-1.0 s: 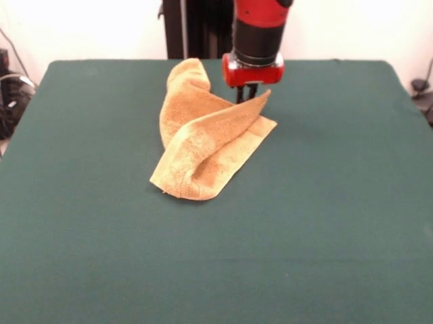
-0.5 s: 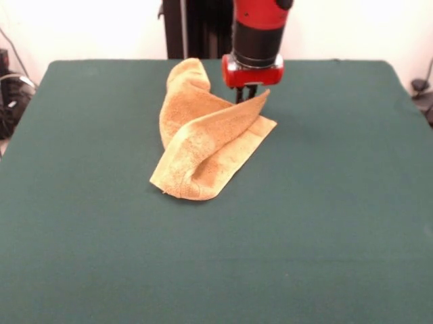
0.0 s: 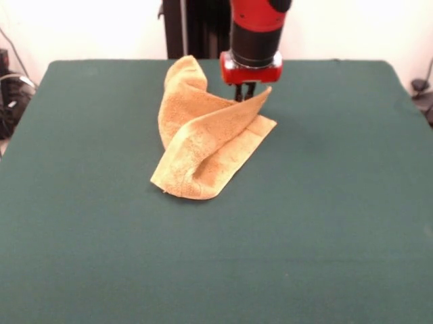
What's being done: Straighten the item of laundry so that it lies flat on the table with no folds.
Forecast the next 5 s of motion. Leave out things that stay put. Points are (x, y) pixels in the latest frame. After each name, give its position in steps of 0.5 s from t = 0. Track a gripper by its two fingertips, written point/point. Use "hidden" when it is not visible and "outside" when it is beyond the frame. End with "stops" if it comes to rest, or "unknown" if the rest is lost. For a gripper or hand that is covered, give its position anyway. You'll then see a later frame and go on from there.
orange towel: (206, 133) (205, 129) (206, 129) (207, 130) (208, 132) (206, 133) (199, 136) (192, 137) (186, 137) (187, 138) (172, 142)
gripper: (245, 104)/(245, 104) (242, 95)/(242, 95) (243, 92)/(243, 92) (247, 91)/(247, 91) (250, 93)/(250, 93) (246, 96)/(246, 96) (199, 107)/(199, 107) (136, 120)/(136, 120) (123, 127)/(123, 127) (126, 131)/(126, 131) (92, 141)/(92, 141)

